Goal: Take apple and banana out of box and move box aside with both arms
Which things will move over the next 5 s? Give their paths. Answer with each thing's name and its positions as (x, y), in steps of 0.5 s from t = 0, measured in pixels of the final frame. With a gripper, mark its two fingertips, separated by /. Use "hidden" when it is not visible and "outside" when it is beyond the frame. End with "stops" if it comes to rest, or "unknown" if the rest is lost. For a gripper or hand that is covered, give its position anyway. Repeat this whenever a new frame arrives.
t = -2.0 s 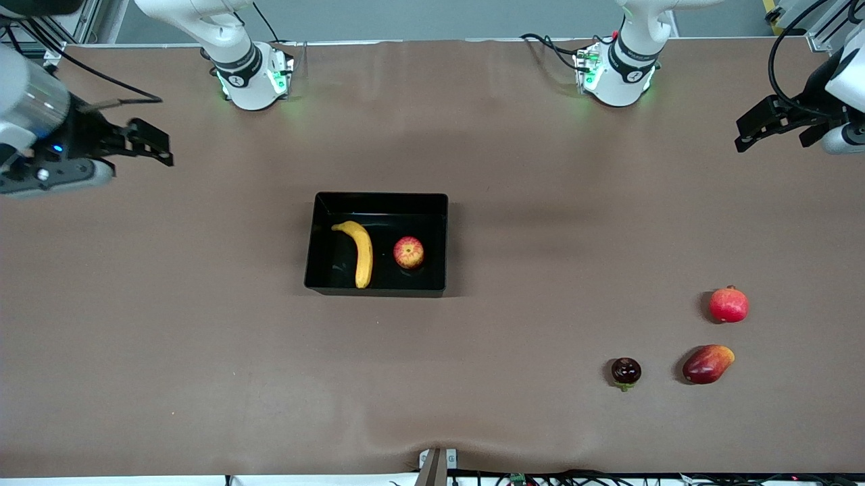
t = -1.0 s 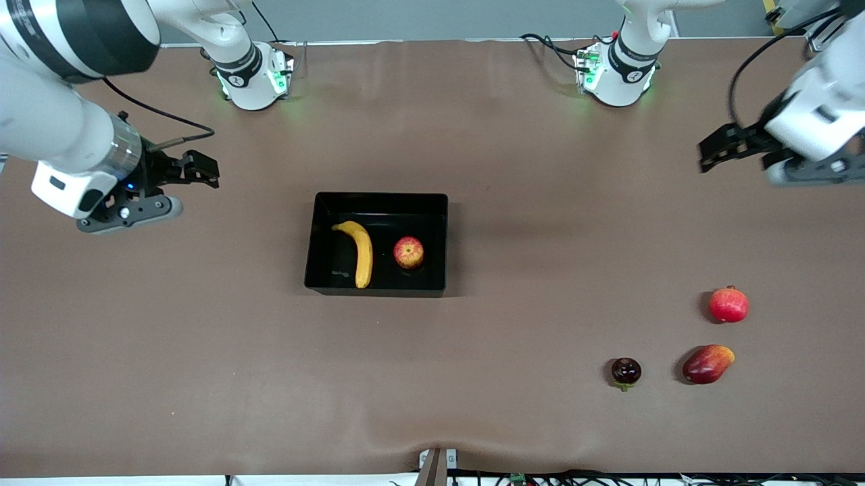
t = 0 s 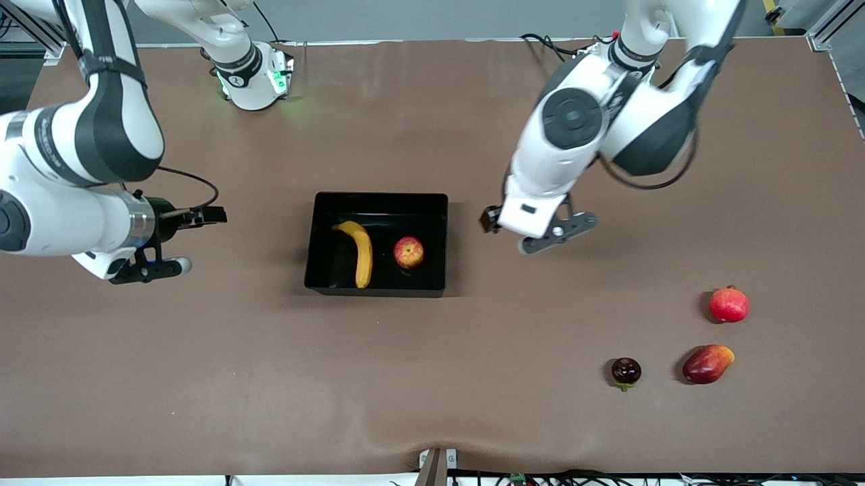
red-yellow apple: (408, 252) (408, 252) (408, 252) (408, 252) (408, 252) (408, 252) hidden hidden hidden (409, 254) (476, 265)
robot's left gripper: (496, 228)/(538, 211) (452, 231)/(488, 209) (419, 237)/(452, 213) (402, 244)/(433, 221) (394, 254)/(423, 233) (394, 258)/(423, 237) (395, 260)/(424, 241) (394, 265)/(420, 249) (393, 266)/(417, 252) (393, 262)/(419, 246) (453, 284)/(484, 268)
robot's right gripper: (182, 224)/(224, 216) (188, 225)/(229, 218) (194, 226)/(235, 219) (201, 227)/(241, 219) (204, 227)/(245, 219) (205, 227)/(245, 219) (204, 227)/(244, 219) (203, 228)/(244, 220) (203, 228)/(243, 220) (206, 231)/(247, 222) (206, 236)/(247, 227)

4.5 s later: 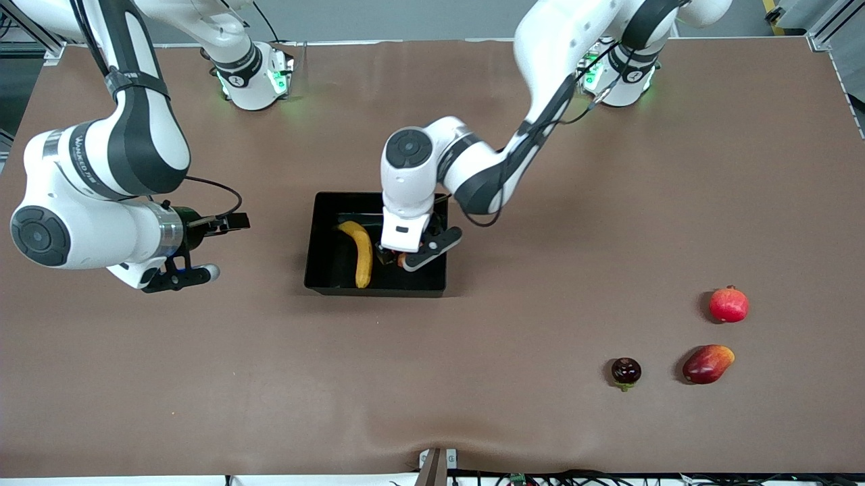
red-yellow apple: (409, 254) (476, 265) (542, 277) (608, 289) (645, 302) (659, 313) (665, 318) stops
robot's left gripper: (393, 262)/(419, 246) (453, 284)/(484, 268) (519, 301)/(552, 292) (592, 301)/(623, 295) (628, 310)/(658, 305) (645, 321)/(673, 317) (651, 325)/(680, 320) (650, 316)/(687, 311) (599, 285)/(640, 284) (454, 240)/(495, 236) (376, 237)/(416, 231)
robot's right gripper: (206, 231)/(247, 222) (206, 236)/(247, 227) (230, 238)/(271, 226) (245, 239)/(286, 226) (248, 239)/(288, 225) (245, 240)/(286, 226) (244, 240)/(285, 226) (244, 240)/(285, 226) (244, 240)/(285, 226) (214, 247)/(255, 238) (174, 251)/(214, 247)

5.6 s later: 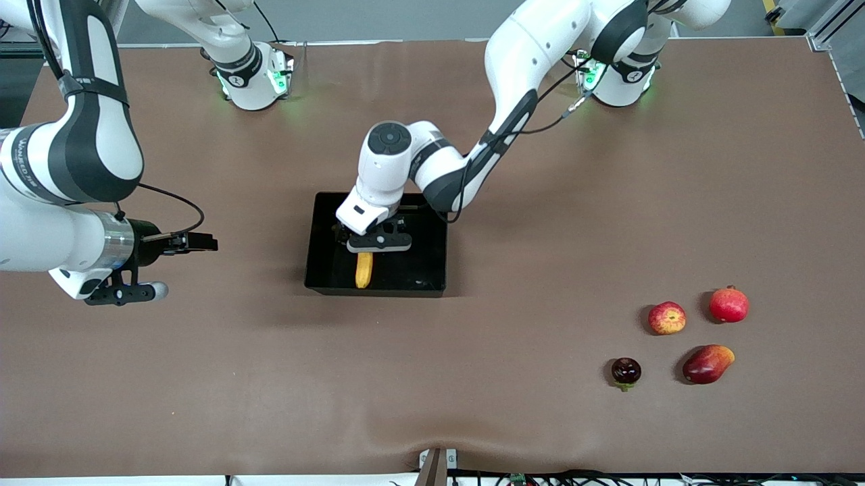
yellow banana: (359, 250) (359, 250) (359, 250) (359, 250) (356, 252) (351, 255) (368, 263) (434, 273) (526, 273) (618, 273) (638, 266)
robot's left gripper: (347, 248)/(385, 247) (344, 248)/(379, 247) (345, 252)/(380, 250) (343, 250)/(375, 248) (349, 252)/(365, 251) (344, 256)/(360, 255) (352, 259)/(371, 256) (433, 288)/(453, 282) (541, 290)/(560, 284) (610, 276)/(626, 267) (633, 270)/(645, 257)
robot's right gripper: (175, 250)/(215, 245) (175, 249)/(215, 245) (177, 248)/(217, 244) (178, 248)/(218, 243) (178, 248)/(218, 243) (179, 248)/(219, 243) (198, 246)/(239, 238) (219, 244)/(259, 235) (266, 246)/(304, 234) (282, 252)/(317, 242) (290, 255)/(324, 245)

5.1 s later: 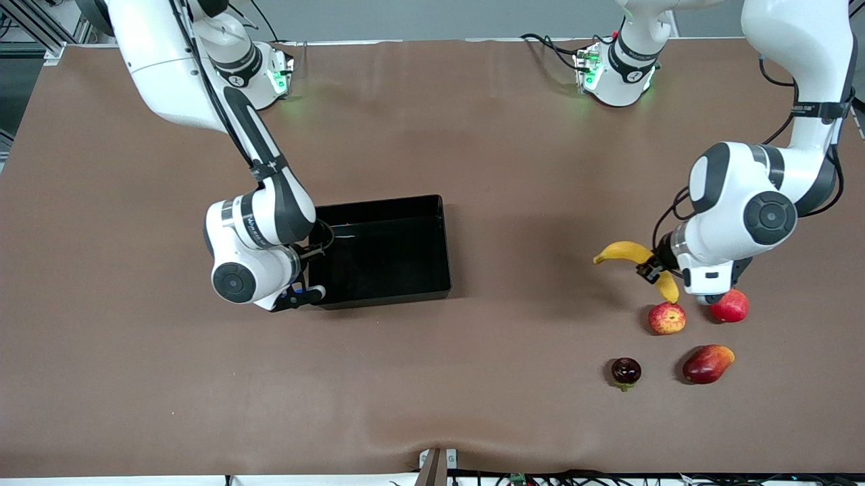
yellow banana: (643, 265) (676, 271) (666, 281) stops
black box: (378, 252) (378, 252) (343, 257) (283, 271) (244, 270) (221, 264) (210, 264) stops
robot's left gripper: (641, 269)/(652, 256) (674, 276)/(682, 262) (666, 284)/(673, 272) (664, 293)/(681, 267) (673, 293)/(696, 263) (695, 291)/(728, 263) (735, 273)/(782, 254) (765, 217)/(828, 209) (749, 171)/(814, 170) (765, 159)/(828, 157) (775, 154)/(838, 152)
robot's right gripper: (293, 256)/(326, 246) (308, 252)/(319, 249) (279, 250)/(281, 250) (217, 258)/(219, 258) (183, 256)/(184, 256) (158, 251)/(160, 251) (146, 246)/(149, 246) (139, 255)/(154, 254) (123, 263)/(153, 262) (99, 281)/(140, 274) (50, 260)/(106, 246)

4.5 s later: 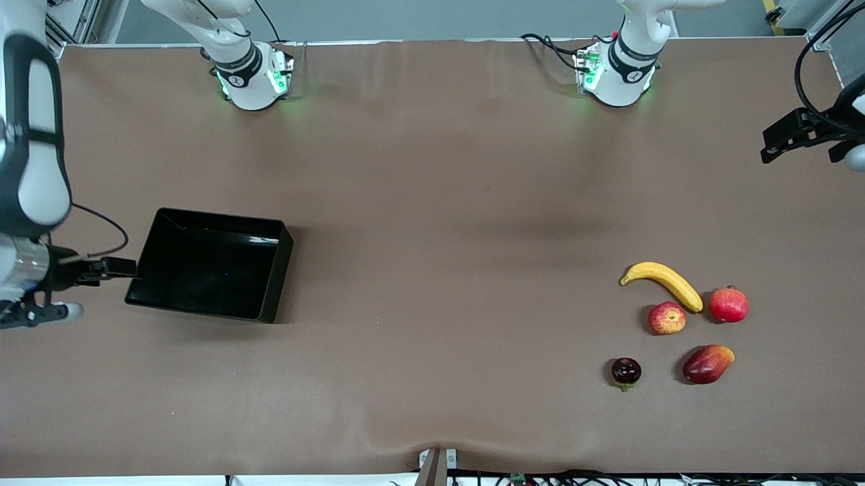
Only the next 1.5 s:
robot's left gripper: (765, 159)/(828, 157) (775, 154)/(838, 152) (778, 149)/(841, 146) (781, 147)/(844, 143)
robot's right gripper: (99, 281)/(140, 274) (50, 260)/(106, 246) (46, 183)/(101, 174) (49, 168)/(104, 161)

